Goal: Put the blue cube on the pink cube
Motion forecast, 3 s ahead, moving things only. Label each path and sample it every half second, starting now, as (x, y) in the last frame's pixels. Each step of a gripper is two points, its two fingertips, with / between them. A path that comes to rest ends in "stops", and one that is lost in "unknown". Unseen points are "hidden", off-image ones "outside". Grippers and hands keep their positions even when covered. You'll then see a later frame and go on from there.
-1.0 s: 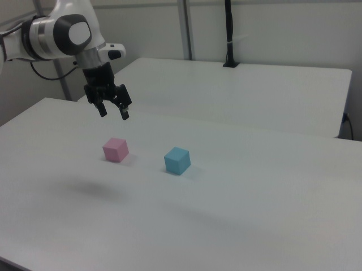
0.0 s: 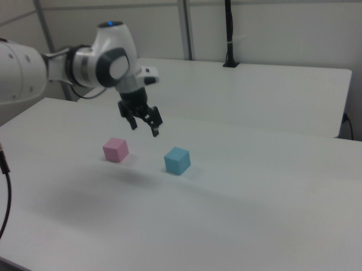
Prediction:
blue cube: (177, 161) (175, 156) (172, 150) (151, 141) (126, 135) (119, 136) (112, 137)
black robot gripper: (135, 128)/(156, 135) (145, 133)/(165, 140) (156, 137)/(173, 145) (142, 133)/(158, 141) (116, 127)/(133, 134) (107, 127)/(124, 133) (98, 127)/(116, 132)

